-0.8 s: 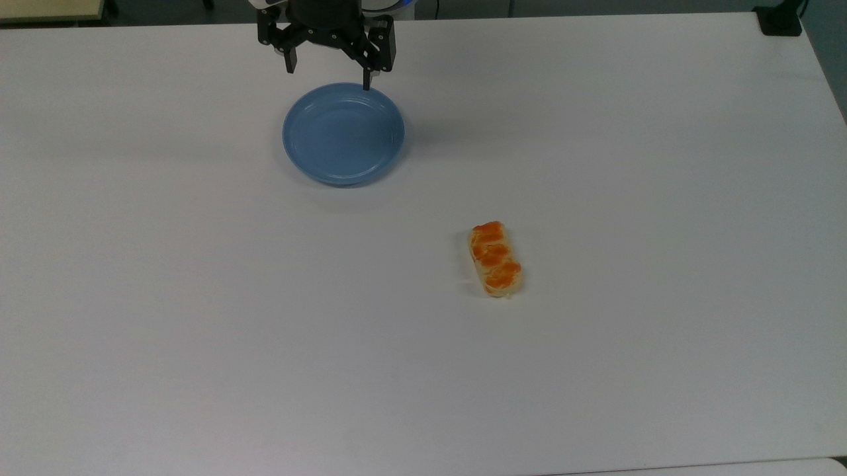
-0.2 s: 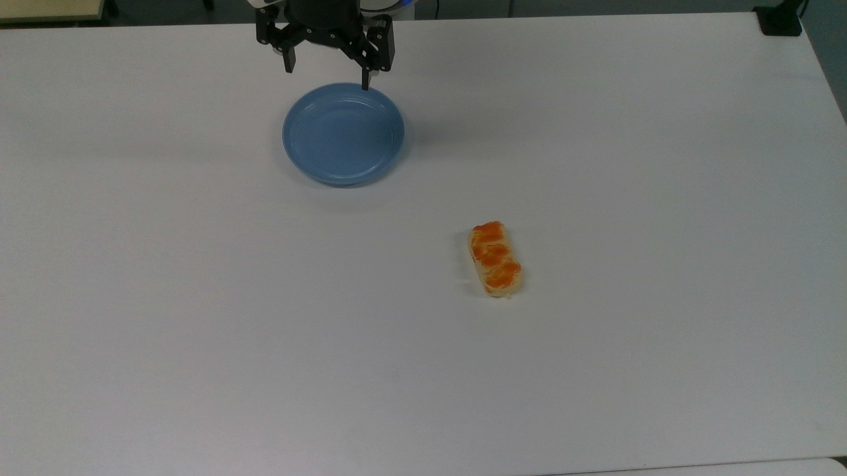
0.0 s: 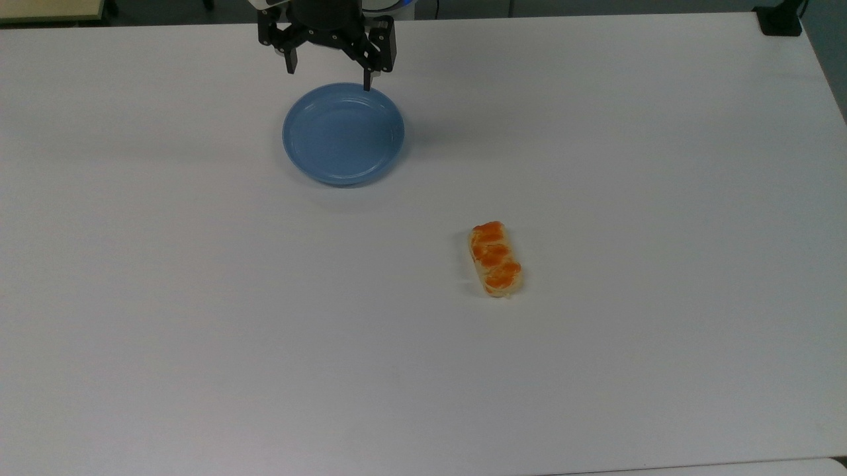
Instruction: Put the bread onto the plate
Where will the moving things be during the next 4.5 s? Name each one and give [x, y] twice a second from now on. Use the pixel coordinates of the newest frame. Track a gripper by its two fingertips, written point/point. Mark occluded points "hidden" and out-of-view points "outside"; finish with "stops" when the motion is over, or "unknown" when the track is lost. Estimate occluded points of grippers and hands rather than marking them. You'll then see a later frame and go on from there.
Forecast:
golden bread loaf: [495, 259] [495, 259] [495, 259] [495, 259] [493, 261] [490, 262] [453, 219] [379, 151] [357, 134] [335, 131]
gripper: [295, 69]/[363, 85] [345, 108]/[412, 119] [440, 205]/[502, 206] [459, 254]/[517, 253] [465, 273]/[515, 272] [483, 279]/[501, 279] [447, 234]/[464, 234] [369, 159]/[386, 158] [347, 138]/[365, 136] [305, 134]/[358, 130]

